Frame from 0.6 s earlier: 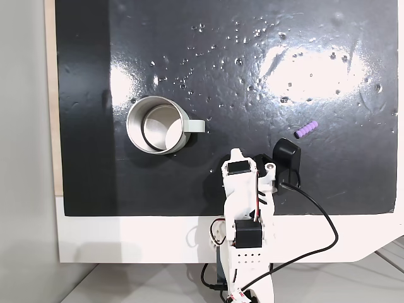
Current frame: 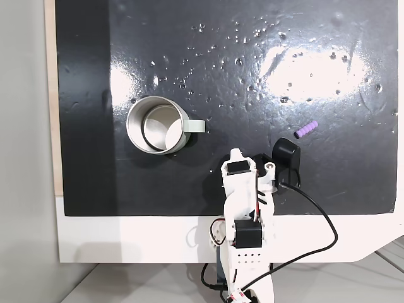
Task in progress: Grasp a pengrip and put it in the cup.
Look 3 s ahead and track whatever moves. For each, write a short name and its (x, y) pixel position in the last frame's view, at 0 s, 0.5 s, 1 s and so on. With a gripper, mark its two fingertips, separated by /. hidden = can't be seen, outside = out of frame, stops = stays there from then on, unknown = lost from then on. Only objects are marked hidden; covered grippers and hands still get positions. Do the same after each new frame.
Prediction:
robot gripper: (235, 150)/(242, 153) (259, 147)/(265, 151) (278, 141)/(286, 146) (293, 130)/(303, 135) (303, 125)/(313, 130) (298, 124)/(305, 129) (278, 119)/(285, 123)

